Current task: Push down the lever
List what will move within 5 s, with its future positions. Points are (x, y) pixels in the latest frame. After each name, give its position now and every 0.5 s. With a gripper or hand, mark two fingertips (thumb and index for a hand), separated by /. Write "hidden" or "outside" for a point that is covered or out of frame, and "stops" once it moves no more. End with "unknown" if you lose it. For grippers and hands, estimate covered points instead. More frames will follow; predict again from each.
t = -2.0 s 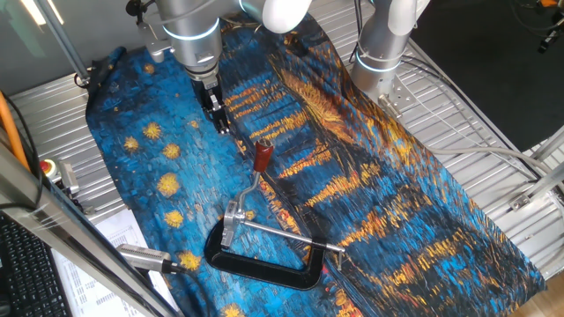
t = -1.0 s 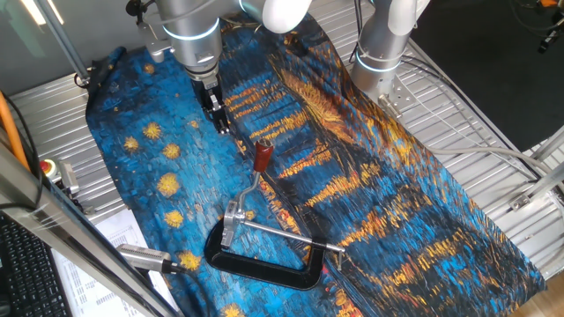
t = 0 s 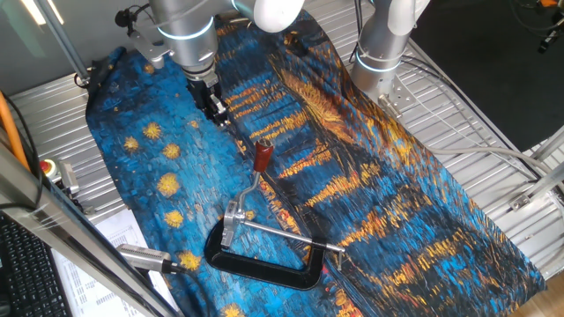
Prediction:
gripper: (219, 127)/(209, 117) (215, 123)/(213, 122) (212, 122)/(212, 122) (212, 126)/(212, 126) (218, 139)/(218, 139) (225, 146)/(223, 144) (233, 150)/(227, 145) (240, 155)/(228, 146) stops

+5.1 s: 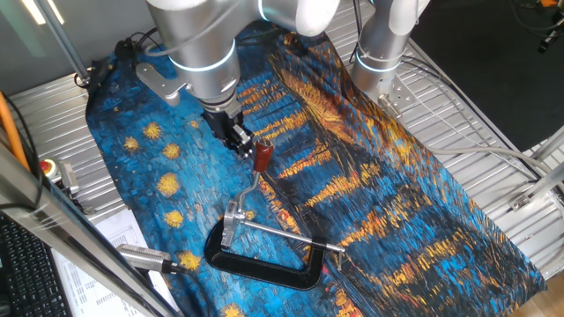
gripper: (241, 155)/(229, 145) (240, 155)/(228, 146) (240, 154)/(229, 147) (239, 155)/(228, 148) (239, 154)/(229, 147) (239, 154)/(229, 147) (244, 155)/(231, 147) (254, 155)/(240, 147) (270, 150)/(247, 138) (272, 154)/(243, 138) (271, 156)/(250, 144)

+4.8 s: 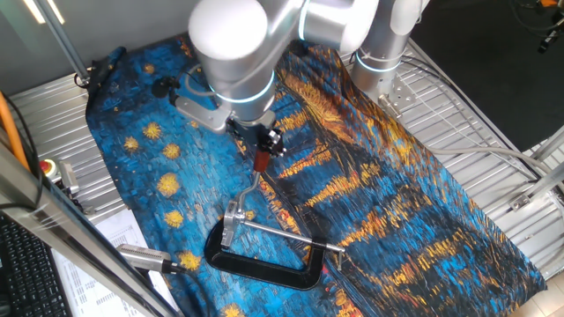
gripper: (273, 154)/(244, 138) (272, 157)/(250, 145) (276, 156)/(247, 141) (273, 152)/(252, 141) (274, 151)/(253, 140) (274, 149)/(255, 140) (272, 149)/(257, 141) stops

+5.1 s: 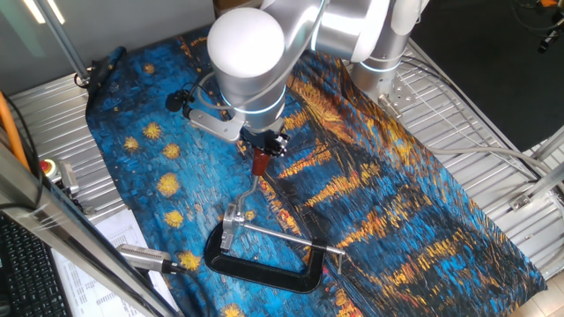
hand on the left: outside outside (193, 280)/(216, 245) (194, 284)/(218, 245) (194, 283)/(219, 245) (198, 277)/(219, 243) (201, 271)/(220, 242) (204, 266)/(220, 241) (210, 268)/(220, 239) stops
gripper: (270, 152)/(255, 145) (271, 153)/(256, 145) (271, 152)/(255, 145) (271, 150)/(255, 143) (267, 149)/(251, 143) (260, 153)/(244, 147) (257, 162)/(241, 154) stops

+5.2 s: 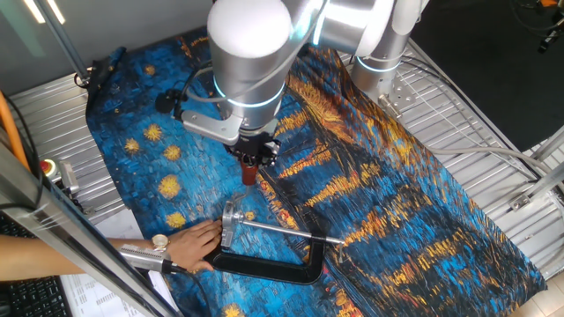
metal lever with red handle: (242, 192) (242, 192) (241, 192) (241, 192) (241, 194) (240, 197) (239, 202) (236, 209) stops
gripper: (258, 164)/(241, 158) (257, 164)/(240, 158) (257, 165)/(240, 159) (257, 164)/(240, 160) (257, 164)/(240, 161) (256, 172)/(238, 168) (254, 180)/(236, 176) (248, 201)/(230, 196) (250, 200)/(232, 196) stops

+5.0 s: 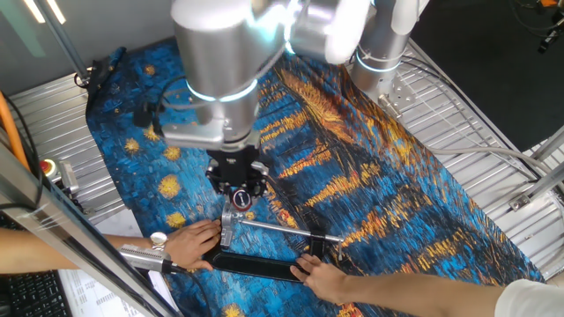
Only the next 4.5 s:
metal lever with red handle: (237, 211) (236, 211) (235, 214) (234, 220) (234, 232) (234, 237) (233, 239) (232, 243) (232, 249) (232, 257)
gripper: (251, 200)/(233, 199) (251, 202)/(234, 198) (248, 208)/(232, 202) (246, 217)/(230, 212) (247, 237)/(230, 231) (246, 247)/(230, 240) (246, 249)/(229, 244) (245, 252)/(228, 247) (244, 274)/(227, 268) (242, 286)/(226, 279)

